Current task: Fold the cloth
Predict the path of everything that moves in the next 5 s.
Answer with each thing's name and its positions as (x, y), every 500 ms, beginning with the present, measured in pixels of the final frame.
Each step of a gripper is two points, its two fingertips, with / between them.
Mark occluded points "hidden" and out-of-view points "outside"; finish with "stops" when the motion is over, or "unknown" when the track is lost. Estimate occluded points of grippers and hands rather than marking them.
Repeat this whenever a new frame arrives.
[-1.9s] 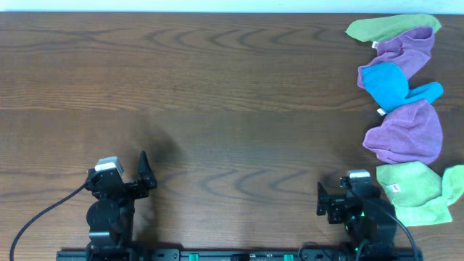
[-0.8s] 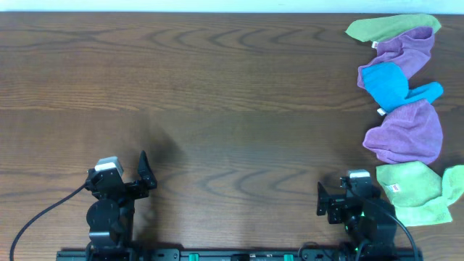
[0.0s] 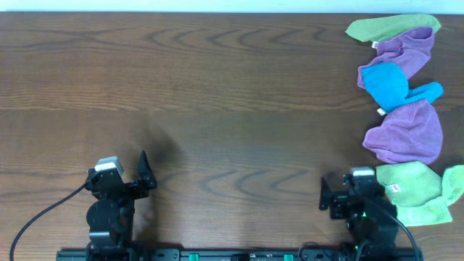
green cloth: (419, 194) (419, 194) (419, 194) (419, 193) (418, 193) (418, 193) (407, 179) (351, 137) (313, 117) (260, 98) (238, 100)
right gripper: (323, 178)/(357, 176) (359, 175)/(393, 182) (396, 172)/(428, 187) (409, 174)/(434, 188) (417, 177)/(432, 186) (424, 181)/(431, 185) (412, 149)/(416, 150) (339, 102)/(341, 99) (284, 81)/(286, 76) (227, 71)/(229, 67) (235, 77)/(236, 73)

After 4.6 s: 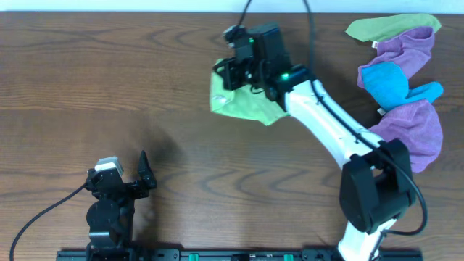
green cloth: (248, 94) (236, 101) (224, 108) (221, 109) (222, 108) (231, 101) (249, 88) stops
right gripper: (215, 70)/(217, 66) (240, 79)/(241, 75) (264, 87)/(264, 84) (268, 90)/(268, 86) (260, 88)/(260, 84) (268, 76)/(268, 72) (286, 60)/(286, 56) (286, 57)/(286, 50) (284, 87)/(282, 67) (268, 111)/(262, 94) (267, 112)/(262, 94)

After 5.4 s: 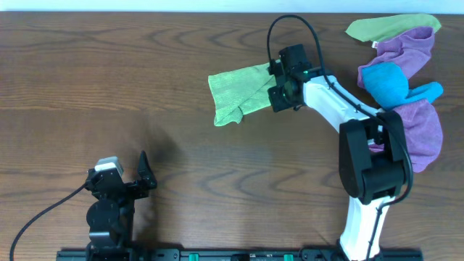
green cloth: (250, 88) (250, 88) (251, 89) (254, 97) (255, 100) (257, 98) (257, 98) (257, 98) (257, 98) (257, 98) (259, 101)
right gripper: (275, 107)/(270, 91) (275, 101)/(272, 93) (274, 103)/(273, 98) (269, 120)/(267, 116) (266, 126)/(263, 120) (264, 124)/(254, 105) (267, 119)/(256, 99) (273, 129)/(263, 109) (271, 132)/(262, 113) (274, 127)/(269, 116) (276, 132)/(273, 126)

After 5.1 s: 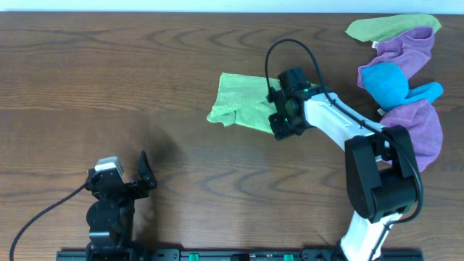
green cloth: (260, 102) (263, 108) (266, 113) stops
left gripper: (143, 152)/(110, 161) (143, 152)/(110, 161) (143, 152)/(110, 161) (151, 151)/(121, 160) (163, 151)/(138, 159) (187, 152)/(165, 157) (223, 154)/(204, 151) (243, 147)/(226, 137) (244, 141)/(229, 132) (241, 145)/(230, 138) (237, 149)/(231, 144)
right gripper: (276, 133)/(274, 129) (287, 144)/(284, 133) (297, 153)/(293, 133) (306, 162)/(301, 138) (315, 172)/(308, 148) (320, 174)/(312, 150) (320, 167)/(313, 143) (320, 166)/(315, 143) (321, 165)/(315, 142) (322, 163)/(316, 140) (322, 162)/(317, 138)

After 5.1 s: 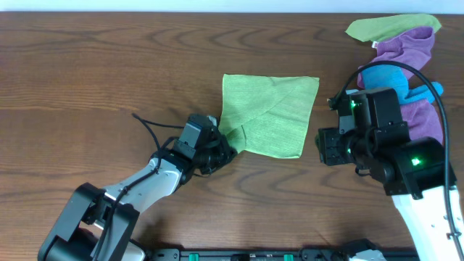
green cloth: (267, 115) (263, 119) (255, 125) (245, 133) (237, 139) stops
left gripper: (236, 150)/(231, 145) (217, 165)/(214, 161) (203, 167)/(201, 164) (196, 174)/(194, 170) (188, 179)/(186, 176) (187, 180)/(185, 177) (187, 179)/(185, 176) (187, 179)/(185, 176) (187, 179)/(185, 176) (189, 177)/(187, 174) (194, 170)/(192, 167)
right gripper: (323, 162)/(318, 138) (323, 161)/(318, 137) (321, 160)/(317, 136) (314, 162)/(310, 138) (306, 173)/(303, 149) (283, 194)/(289, 173) (271, 195)/(283, 175) (269, 191)/(279, 176) (271, 190)/(276, 181) (275, 189)/(277, 184) (283, 182)/(285, 178)

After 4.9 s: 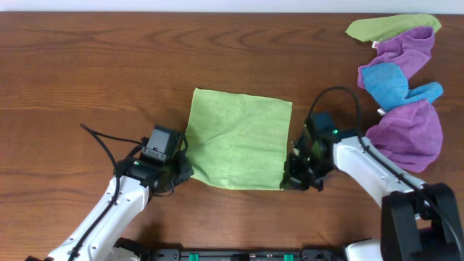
green cloth: (238, 141) (240, 132) (241, 123) (241, 117) (241, 113) stops
left gripper: (193, 173)/(191, 170) (201, 154)/(199, 150) (205, 124)/(203, 121) (201, 104)/(199, 101) (201, 99)/(199, 96) (200, 101)/(198, 98) (197, 111)/(194, 104) (197, 112)/(191, 93) (196, 100)/(190, 81) (214, 108)/(210, 91) (213, 109)/(211, 93)
right gripper: (281, 187)/(283, 183) (287, 160)/(289, 156) (289, 130)/(290, 127) (290, 112)/(291, 109) (288, 107)/(289, 104) (288, 110)/(289, 107) (294, 121)/(293, 115) (303, 122)/(288, 112) (306, 106)/(293, 98) (296, 110)/(283, 105) (293, 117)/(276, 114)

